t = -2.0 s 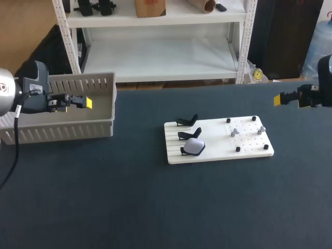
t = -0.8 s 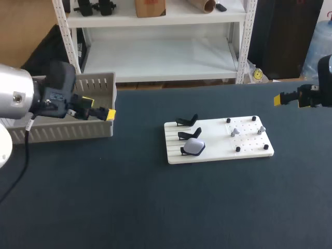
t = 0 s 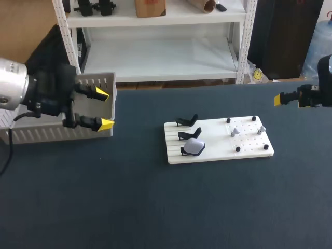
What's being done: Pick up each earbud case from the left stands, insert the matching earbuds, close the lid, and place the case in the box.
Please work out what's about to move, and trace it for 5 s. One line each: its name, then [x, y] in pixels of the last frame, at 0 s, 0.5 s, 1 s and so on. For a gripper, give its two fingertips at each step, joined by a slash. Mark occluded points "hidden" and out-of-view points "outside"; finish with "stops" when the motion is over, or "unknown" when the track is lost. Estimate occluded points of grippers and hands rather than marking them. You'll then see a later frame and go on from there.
robot's left gripper: [107, 98]/[112, 123] [130, 109]/[135, 133] [165, 127]/[169, 150] [178, 133]/[184, 155] [177, 137]/[183, 159] [181, 137]/[187, 159] [185, 137]/[191, 159] [187, 139]/[192, 159] [190, 143]/[193, 155] [191, 145]/[193, 153] [191, 146]/[192, 152]

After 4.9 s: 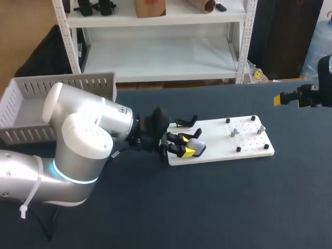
lavender earbud case: [195, 146] [194, 146] [192, 144] [196, 131] [207, 116] [213, 115] [219, 114] [221, 115] [217, 119] [206, 120] [203, 119]
robot's left gripper: [192, 146]/[193, 152] [190, 146]/[191, 151] [189, 143]/[190, 149] [193, 131]/[194, 137] [204, 116]/[205, 122] [214, 110]/[215, 116] [217, 113]/[218, 119] [220, 116]/[220, 123] [215, 120]/[216, 126] [205, 122]/[206, 128] [202, 121]/[202, 127]
robot's right gripper: [277, 102]/[299, 104] [277, 102]/[299, 104] [277, 102]/[299, 104] [277, 102]/[299, 104] [257, 113]/[280, 112] [233, 123]/[257, 121] [228, 121]/[253, 118] [228, 118]/[253, 115] [238, 113]/[263, 110] [255, 129]/[281, 122] [260, 137]/[285, 127]

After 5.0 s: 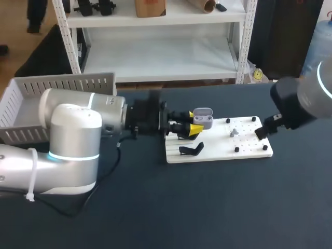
robot's right gripper: [260, 137]/[285, 127] [260, 136]/[287, 124] [261, 138]/[288, 124] [257, 137]/[283, 120] [261, 136]/[275, 126] [260, 134]/[273, 127] [261, 130]/[274, 123] [263, 138]/[274, 131] [258, 138]/[270, 131] [258, 136]/[269, 130] [260, 135]/[268, 131]

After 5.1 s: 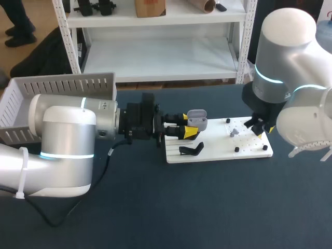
lavender earbud: hidden hidden hidden hidden hidden hidden [258, 120] [240, 122] [230, 118] [209, 112] [203, 116]
robot's right gripper: [260, 135]/[267, 131] [260, 135]/[267, 131] [262, 135]/[266, 133] [263, 128]/[268, 126] [260, 130]/[265, 128] [263, 131]/[268, 129] [256, 123]/[263, 123] [232, 126]/[238, 128] [233, 125]/[240, 127] [206, 115]/[213, 117] [199, 120]/[205, 122]

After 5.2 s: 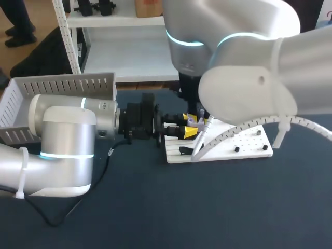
robot's right gripper: [201, 121]/[207, 123] [199, 119]/[204, 121] [200, 120]/[206, 122] [199, 122]/[205, 124] [197, 121]/[207, 124] [202, 105]/[212, 109] [232, 125]/[245, 131] [228, 135]/[241, 141] [224, 133]/[240, 141] [218, 130]/[246, 143] [224, 132]/[243, 138]

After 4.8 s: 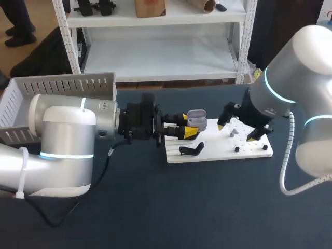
lavender earbud: [235, 132] [235, 132] [235, 132] [235, 132] [235, 132] [238, 128] [245, 119] [237, 115] [216, 111] [207, 114] [199, 118]
robot's right gripper: [222, 128]/[249, 139] [229, 133]/[238, 136] [233, 132]/[244, 135] [234, 133]/[243, 136] [234, 134]/[239, 136] [235, 126]/[240, 128] [243, 120]/[248, 120] [234, 117]/[240, 116] [213, 112]/[219, 111] [199, 115]/[205, 114] [194, 120]/[200, 117]

